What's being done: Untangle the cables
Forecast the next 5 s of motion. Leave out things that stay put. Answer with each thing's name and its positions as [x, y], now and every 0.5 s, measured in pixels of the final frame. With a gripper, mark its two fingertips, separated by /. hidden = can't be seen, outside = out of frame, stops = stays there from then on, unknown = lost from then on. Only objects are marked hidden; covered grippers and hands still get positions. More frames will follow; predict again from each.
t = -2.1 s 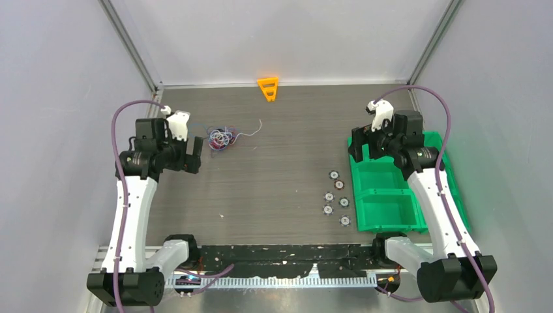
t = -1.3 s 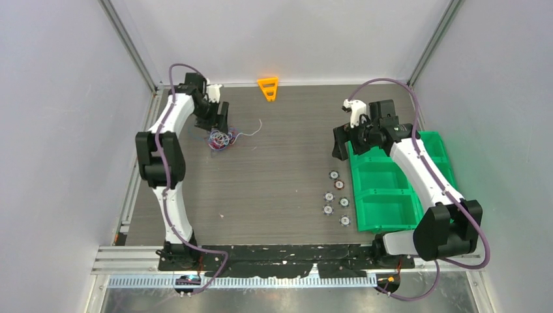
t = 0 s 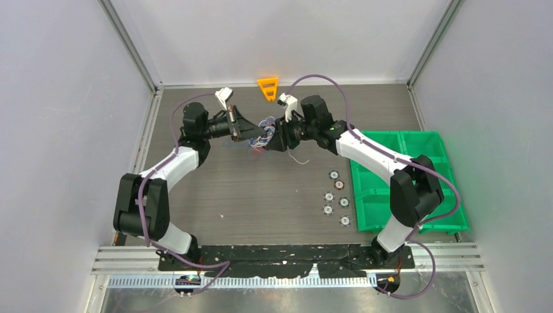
blue cable: [262, 136] [249, 146] [229, 152] [217, 158] [227, 148] [237, 154] [238, 146] [241, 112] [250, 67] [261, 55] [269, 47]
white cable: [265, 134] [251, 147] [236, 161] [234, 160] [242, 152] [250, 155] [254, 159] [259, 163] [262, 162] [269, 158] [269, 167]
white cable: [276, 141] [274, 151] [282, 161] [283, 165] stops
red cable: [262, 144] [271, 147] [293, 149] [295, 151] [293, 157] stops
black cable: [268, 140] [273, 146] [292, 149] [292, 151] [293, 157] stops
purple cable: [263, 140] [257, 157] [273, 171] [289, 168] stops
blue cable: [264, 137] [264, 148] [281, 159] [288, 161] stops
robot's left gripper: [265, 131]/[265, 131] [228, 136]/[228, 136] [176, 152]/[176, 152] [180, 137]/[181, 137] [203, 124]/[204, 124] [218, 131]/[218, 131] [218, 133]/[220, 134] [209, 142]/[228, 149] [239, 121]/[252, 135] [250, 117]/[259, 134] [269, 91]/[269, 92]
robot's right gripper: [269, 147]/[273, 144] [293, 146]/[294, 146] [313, 154]/[314, 154] [301, 154]/[306, 151] [266, 133]/[278, 119] [241, 146]/[247, 131] [241, 132]/[241, 132] [247, 84]/[247, 83] [262, 32]/[262, 31] [275, 24]/[276, 24] [296, 41]/[296, 40]

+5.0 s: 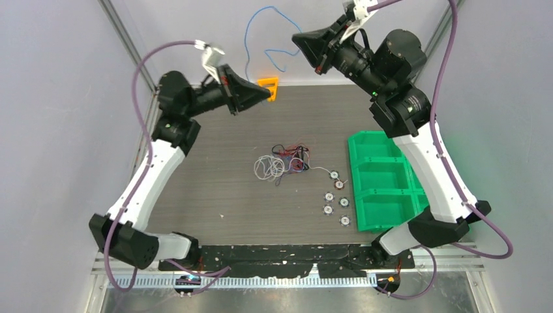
blue cable: [268, 43] [284, 82] [384, 62] [422, 96] [437, 104] [440, 110] [433, 123] [427, 134] [419, 138] stops
robot's left gripper: [271, 93]/[271, 93] [277, 128]/[281, 134] [268, 133]/[282, 147] [269, 128]/[283, 141] [270, 129]/[285, 141] [270, 129]/[285, 141] [269, 127]/[284, 140] [265, 125]/[280, 138] [259, 123]/[275, 135] [255, 121]/[271, 134] [244, 123]/[262, 135]
robot's right gripper: [294, 36]/[294, 36] [313, 73]/[313, 73] [406, 57]/[407, 57] [444, 81]/[444, 81] [458, 94]/[459, 94] [460, 105]/[460, 105] [446, 124]/[446, 124] [433, 145]/[433, 145] [423, 141]/[423, 141] [413, 147]/[432, 142] [420, 118]/[443, 112]

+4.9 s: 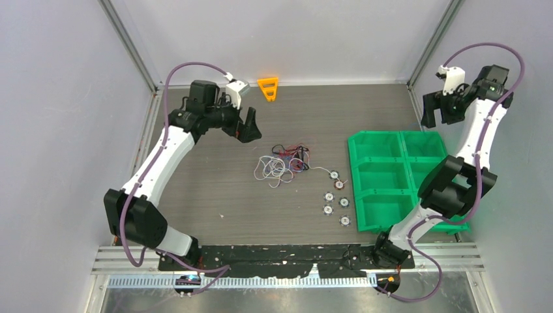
white cable: [271, 169] [271, 169] [271, 169] [271, 169] [270, 171] [257, 158] [236, 103] [230, 93] [229, 93] [235, 99] [250, 107]
white cable: [285, 169] [285, 169] [285, 169] [285, 169] [285, 169] [285, 166] [281, 157] [279, 157] [279, 157] [276, 160] [272, 173]
red cable: [293, 156] [293, 156] [293, 156] [293, 156] [293, 156] [295, 157] [294, 157] [291, 157] [289, 157] [285, 158] [280, 161]
black cable: [293, 156] [293, 156] [293, 156] [293, 156] [293, 156] [294, 156] [293, 156] [290, 156] [290, 155] [286, 155] [281, 158]
purple cable: [287, 169] [287, 169] [287, 169] [287, 169] [287, 169] [287, 169] [286, 166] [283, 167] [283, 167] [279, 166] [274, 166]
blue cable: [288, 163] [288, 163] [288, 163] [288, 163] [288, 163] [286, 163] [283, 164] [280, 165] [278, 165] [273, 163] [265, 161]
robot's left gripper: [244, 123]/[262, 135] [246, 131]/[263, 142] [255, 137]/[270, 144] [268, 147]/[281, 153] [259, 177]/[260, 177] [249, 160]/[249, 161] [202, 79]/[203, 80] [201, 63]/[202, 63] [201, 61]/[202, 62] [208, 98]/[208, 98] [228, 102]/[229, 102]
robot's right gripper: [421, 123]/[445, 116] [407, 123]/[424, 122] [409, 149]/[410, 149] [406, 128]/[425, 124] [318, 144]/[328, 137] [295, 157]/[299, 155] [297, 157]/[297, 157] [277, 143]/[289, 130] [243, 135]/[249, 121] [242, 55]/[242, 55] [250, 89]/[250, 89]

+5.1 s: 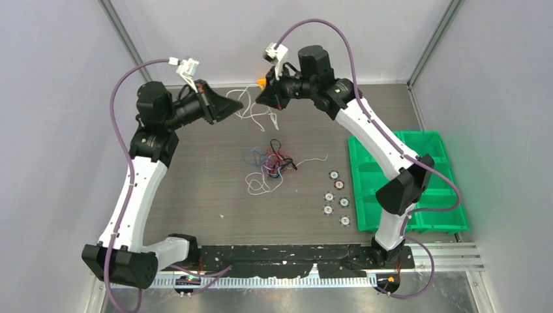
white cable: [254, 109] [284, 113] [307, 112] [327, 107] [368, 130] [369, 147] stops
white cable: [271, 176] [271, 176] [271, 176] [271, 176] [271, 176] [271, 176] [271, 176] [271, 176] [268, 166] [255, 129] [234, 96]
robot's left gripper: [242, 103]/[242, 103] [282, 101]/[283, 101] [303, 104]/[303, 104] [294, 107]/[298, 105] [279, 113]/[289, 117] [261, 126]/[273, 134] [242, 176]/[252, 178] [243, 186]/[253, 186] [250, 175]/[251, 175] [234, 106]/[234, 107] [203, 45]/[203, 46]
robot's right gripper: [257, 100]/[257, 100] [293, 124]/[294, 122] [289, 120]/[296, 111] [323, 110]/[323, 109] [365, 131]/[365, 131] [374, 153]/[376, 150] [352, 142]/[364, 128] [281, 168]/[289, 155] [271, 170]/[281, 159] stops

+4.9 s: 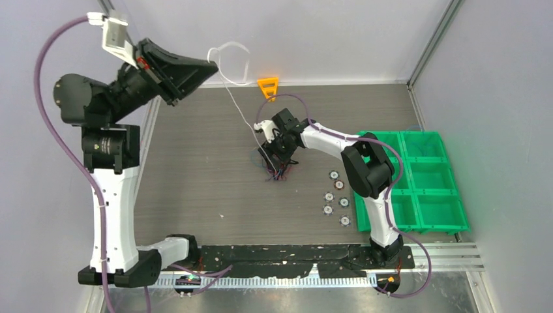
white cable: [242, 95] [215, 100] [213, 109] [227, 113] [240, 116] [247, 114] [254, 108] [282, 107] [339, 113] [371, 112] [375, 104]
robot's left gripper: [215, 63]/[216, 64] [160, 13]/[161, 14] [186, 37]/[187, 37] [205, 54]/[205, 55] [220, 64]/[221, 64] [219, 59]/[220, 60] [205, 64]/[206, 64] [252, 128]/[252, 129] [261, 133]/[269, 140] [259, 127]/[268, 133] [261, 125]/[269, 130]
robot's right gripper: [271, 170]/[281, 158] [270, 170]/[280, 158] [272, 159]/[282, 143] [256, 111]/[265, 90] [237, 100]/[243, 70] [227, 134]/[231, 112] [260, 125]/[260, 125] [276, 91]/[276, 90] [338, 93]/[338, 93] [369, 107]/[369, 107] [372, 88]/[372, 88]

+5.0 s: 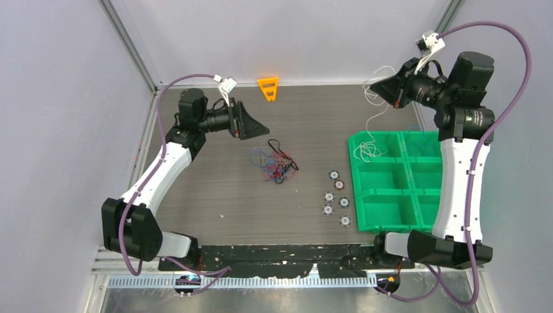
white cable: [375, 104] [380, 99] [387, 114] [389, 93] [387, 114] [381, 139] [378, 146] stops
robot's left gripper: [262, 125]/[269, 129] [262, 123]/[270, 128] [261, 127]/[269, 132] [261, 127]/[269, 132] [261, 127]/[269, 132] [260, 129]/[268, 135] [258, 133]/[267, 139] [253, 135]/[264, 141] [243, 144]/[253, 143] [247, 158]/[253, 156] [258, 161]/[259, 160]
robot's right gripper: [372, 86]/[372, 86] [381, 84]/[381, 84] [388, 112]/[388, 112] [390, 79]/[391, 79] [386, 103]/[386, 103] [382, 133]/[382, 133] [373, 149]/[373, 149] [374, 151]/[387, 141] [340, 131]/[353, 119] [283, 154]/[294, 143] [281, 161]/[291, 152]

